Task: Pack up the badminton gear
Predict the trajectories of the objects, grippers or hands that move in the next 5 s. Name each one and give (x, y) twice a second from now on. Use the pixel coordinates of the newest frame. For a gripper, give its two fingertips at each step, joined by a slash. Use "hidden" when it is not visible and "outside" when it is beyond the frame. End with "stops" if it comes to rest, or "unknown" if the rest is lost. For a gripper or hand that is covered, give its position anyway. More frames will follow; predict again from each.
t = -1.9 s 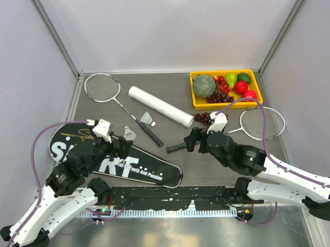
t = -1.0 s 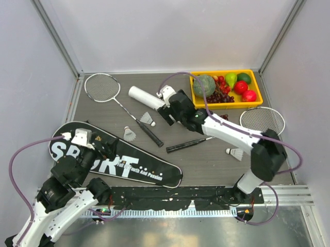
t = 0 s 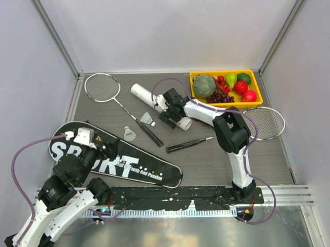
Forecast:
white shuttlecock tube: (161, 107) (161, 107) (156, 108) (150, 109) (143, 111) (135, 115) (129, 116) (129, 116) (128, 116) (128, 116) (124, 116)
clear round tube lid: (188, 125) (189, 125) (185, 130) (181, 137) (177, 143) (170, 146) (166, 143) (168, 142) (167, 142) (167, 141) (171, 137)
robot's left gripper: (99, 132)/(119, 137) (105, 131)/(125, 133) (120, 121)/(135, 115) (135, 113)/(145, 104) (143, 109)/(151, 101) (138, 114)/(143, 107) (129, 114)/(133, 105) (131, 113)/(132, 104) (131, 113)/(132, 104) (130, 113)/(131, 104) (125, 114)/(128, 105)
robot's right gripper: (172, 125)/(180, 113) (173, 123)/(179, 114) (172, 117)/(180, 108) (171, 125)/(180, 118) (157, 135)/(165, 126) (155, 137)/(165, 127) (174, 140)/(180, 132) (171, 144)/(175, 137) (167, 141)/(170, 137) (169, 137)/(169, 137) (176, 135)/(176, 135)

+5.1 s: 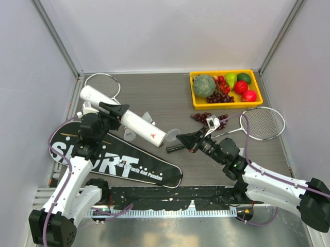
white shuttlecock tube: (123, 116) (121, 123) (122, 129) (122, 131) (122, 132) (121, 133) (122, 135) (122, 137) (125, 139) (126, 138) (125, 135)
clear round tube lid: (173, 135) (182, 119) (177, 121) (177, 123) stops
white shuttlecock: (235, 153) hidden (235, 153) (235, 153) (235, 153) (234, 153) (233, 152) (233, 145) (225, 132) (200, 128) (178, 133)
robot's left gripper: (124, 114)/(127, 105) (122, 121)/(125, 112) (126, 129)/(128, 119) (124, 127)/(126, 117) (123, 130)/(127, 122) (122, 131)/(127, 123) (122, 133)/(127, 125) (122, 135)/(127, 126) (125, 139)/(128, 127) (128, 139)/(127, 126) (124, 137)/(122, 124)
robot's right gripper: (178, 135)/(178, 135) (188, 121)/(188, 121) (180, 122)/(185, 124) (195, 122)/(205, 125) (230, 133)/(241, 140) (235, 146)/(246, 155) (232, 147)/(237, 150) (234, 147)/(234, 147) (230, 127)/(231, 127) (198, 126)/(199, 125) (176, 135)/(177, 135)

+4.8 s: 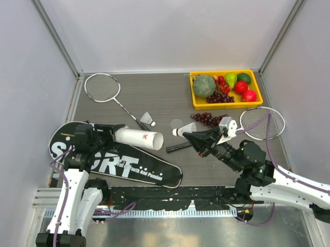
white shuttlecock tube: (126, 135) (125, 134) (124, 134) (125, 135) (124, 136) (124, 137) (121, 140) (119, 151) (118, 161) stops
white shuttlecock: (185, 131) (166, 137) (158, 137) (156, 139) hidden hidden hidden hidden hidden hidden hidden
robot's left gripper: (125, 138)/(123, 125) (124, 137)/(122, 124) (124, 137)/(121, 124) (124, 138)/(122, 125) (126, 138)/(123, 125) (126, 138)/(123, 126) (122, 140)/(120, 127) (118, 151)/(119, 139) (118, 163)/(121, 151) stops
robot's right gripper: (183, 132)/(183, 132) (162, 139)/(163, 138) (154, 140)/(159, 135) (165, 135)/(176, 129) (157, 143)/(169, 135) (148, 140)/(159, 133) (162, 132)/(174, 125) (161, 113)/(173, 107) (138, 111)/(147, 104) (131, 116)/(138, 110) (140, 121)/(146, 115)

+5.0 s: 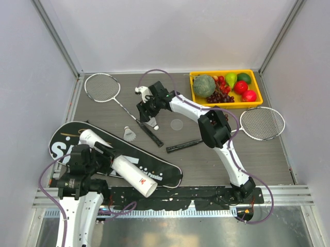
white shuttlecock tube: (118, 163) (117, 161) (117, 159) (117, 158) (117, 157) (118, 149) (118, 143) stops
white shuttlecock: (152, 122) (157, 124) (158, 124) (158, 123) (162, 123) (173, 116) (178, 123) (169, 131) (155, 137) (153, 139) (153, 141)
robot's left gripper: (118, 162)/(122, 151) (116, 159)/(120, 148) (116, 158)/(120, 147) (116, 158)/(120, 147) (116, 158)/(120, 146) (117, 151)/(118, 138) (114, 146)/(113, 132) (114, 144)/(111, 131) (115, 146)/(112, 133) (117, 144)/(114, 131) (119, 144)/(116, 131)
robot's right gripper: (141, 121)/(147, 115) (157, 119)/(160, 116) (156, 122)/(161, 117) (154, 119)/(159, 113) (158, 121)/(158, 121) (171, 108)/(171, 107) (177, 126)/(177, 126) (169, 129)/(170, 128) (151, 139)/(151, 138) (158, 141)/(165, 132) (159, 140)/(169, 133)

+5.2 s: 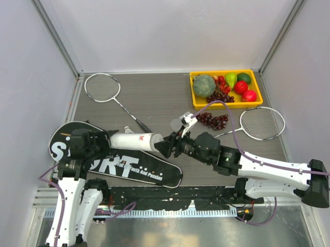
white shuttlecock tube: (119, 141) (119, 141) (118, 143) (115, 146) (110, 143) (104, 141) (106, 140) (107, 140) (109, 141) (114, 141) (121, 138)
white shuttlecock: (129, 134) (129, 134) (129, 134) (129, 134) (129, 134) (129, 134) (129, 134) (128, 133) (133, 127) (153, 121) (180, 133)
robot's left gripper: (120, 144)/(117, 131) (120, 145)/(118, 132) (116, 143)/(114, 130) (110, 146)/(109, 132) (104, 139)/(104, 127) (106, 136)/(105, 123) (108, 136)/(107, 123) (109, 136)/(108, 123) (110, 137)/(109, 124) (115, 143)/(116, 131) (121, 139)/(125, 128)
robot's right gripper: (154, 145)/(162, 139) (145, 142)/(151, 138) (160, 140)/(169, 132) (169, 119)/(181, 113) (145, 130)/(154, 125) (133, 135)/(140, 129) (131, 138)/(136, 133) (130, 134)/(134, 130) (135, 132)/(135, 132) (159, 118)/(159, 118) (191, 130)/(192, 130)

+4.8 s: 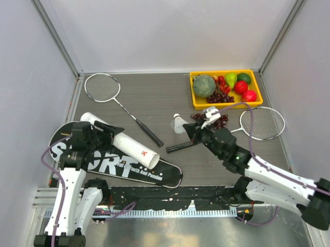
white shuttlecock tube: (120, 140) (124, 132) (123, 131) (123, 136) (121, 137) (120, 139) (120, 141) stops
white shuttlecock: (179, 123) (181, 153) (169, 168) (160, 166) (156, 162) (155, 159) (156, 158) (156, 157) hidden hidden hidden
robot's left gripper: (119, 141)/(122, 129) (125, 132)/(129, 122) (125, 131)/(129, 121) (124, 135)/(127, 125) (122, 136)/(123, 125) (120, 138)/(122, 127) (122, 141)/(122, 129) stops
robot's right gripper: (184, 125)/(184, 124) (184, 151)/(185, 151) (173, 169)/(173, 168) (164, 164)/(164, 164) (159, 158)/(160, 158) (154, 157)/(157, 154) (157, 157)/(163, 150) (155, 157)/(162, 151) (146, 153)/(153, 147) (149, 153)/(158, 146) (158, 152)/(163, 148)

